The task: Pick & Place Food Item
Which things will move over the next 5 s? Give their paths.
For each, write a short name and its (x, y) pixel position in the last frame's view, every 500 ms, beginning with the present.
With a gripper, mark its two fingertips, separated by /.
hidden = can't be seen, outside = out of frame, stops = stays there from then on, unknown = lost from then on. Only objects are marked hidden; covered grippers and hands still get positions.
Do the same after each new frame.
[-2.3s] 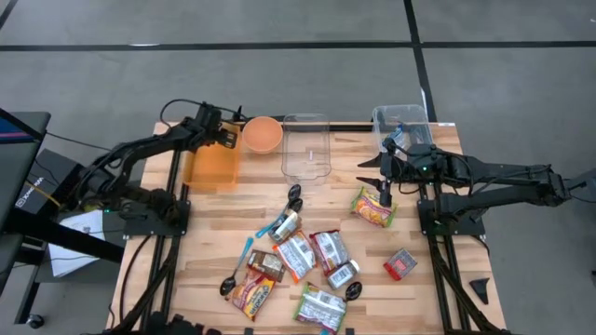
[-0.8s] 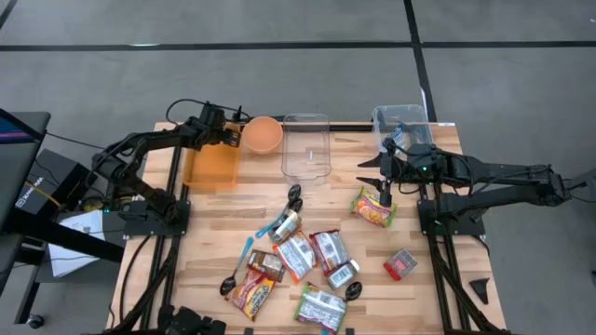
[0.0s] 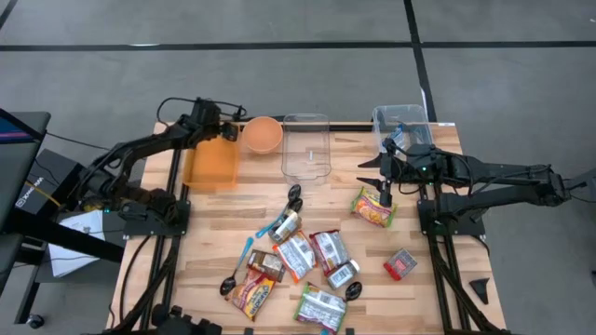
robot's left gripper: (218, 122)/(230, 125) (251, 140)/(252, 151) (252, 171)/(248, 184) (250, 172)/(246, 185) (250, 182)/(246, 195) (267, 176)/(269, 191) (286, 176)/(293, 198) (290, 181)/(296, 205) (277, 203)/(281, 226) (266, 220)/(270, 240) (255, 228)/(258, 248)

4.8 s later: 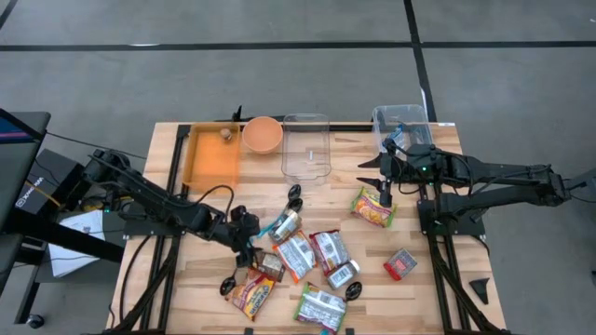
blue-handled spoon: (285, 208) (285, 208) (285, 208) (285, 208) (287, 209) (289, 209) (291, 212) (294, 219) (291, 219) (291, 217) (292, 213)
robot's left gripper: (259, 228)/(262, 248) (257, 224)/(260, 242) (255, 205)/(260, 217) (267, 208)/(270, 220) (280, 206)/(281, 217) (287, 209)/(288, 221) (288, 213)/(288, 215) (291, 216)/(291, 216) (283, 219)/(283, 219) stops

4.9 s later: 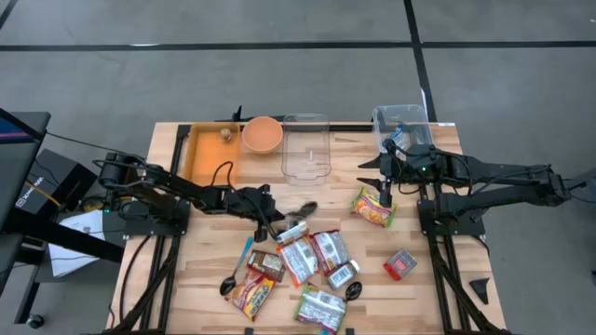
blue-handled spoon: (280, 216) (280, 210) (280, 210) (278, 206) (276, 202) (271, 200) (260, 204) stops
blue-handled spoon: (292, 215) (290, 204) (290, 204) (289, 201) (288, 198) (286, 197) stops
robot's left gripper: (284, 218)/(284, 219) (282, 215)/(282, 215) (274, 205)/(276, 212) (271, 198)/(273, 204) (268, 199)/(269, 200) (256, 195)/(258, 198) (262, 202)/(263, 208) (266, 204)/(265, 210) stops

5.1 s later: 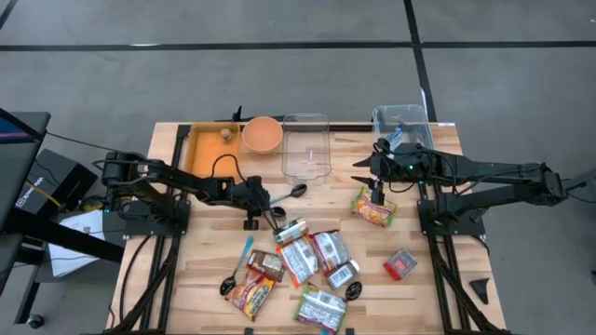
blue-handled spoon: (262, 205) (264, 204) (266, 204) (269, 202) (273, 201) (278, 202) (284, 201) (291, 182) (298, 162) (302, 153) (306, 144)
robot's left gripper: (266, 206)/(266, 209) (268, 207)/(268, 207) (272, 206)/(272, 206) (275, 204)/(275, 204) (278, 203)/(278, 204) (286, 202)/(286, 202) (292, 198)/(292, 198) (299, 175)/(299, 176) (306, 149)/(306, 149) (320, 137)/(320, 137) (315, 132)/(315, 132)

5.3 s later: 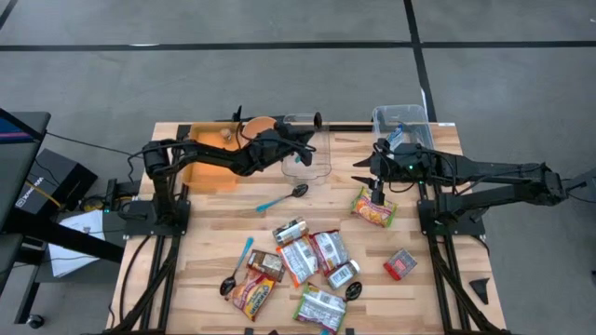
blue-handled spoon: (308, 139) (307, 141) (306, 143) (306, 147) (306, 147) (306, 150) (305, 153) stops
robot's left gripper: (313, 133)/(313, 133) (311, 136)/(311, 136) (310, 138)/(310, 138) (310, 143)/(310, 143) (311, 143)/(311, 143) (311, 143)/(311, 143) (309, 141)/(311, 143) (309, 141)/(311, 143) (310, 141)/(313, 142) (313, 153)/(314, 157) (290, 187)/(291, 191)

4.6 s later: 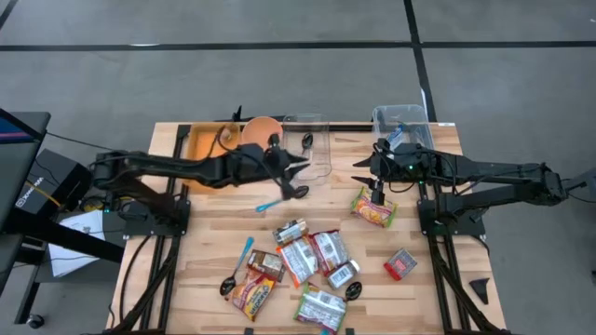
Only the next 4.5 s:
robot's left gripper: (308, 161)/(309, 164) (291, 189)/(291, 192) (292, 189)/(292, 192) (292, 201)/(292, 205) (277, 227)/(275, 237) (275, 219)/(276, 238) (288, 219)/(290, 239) (303, 215)/(304, 236) stops

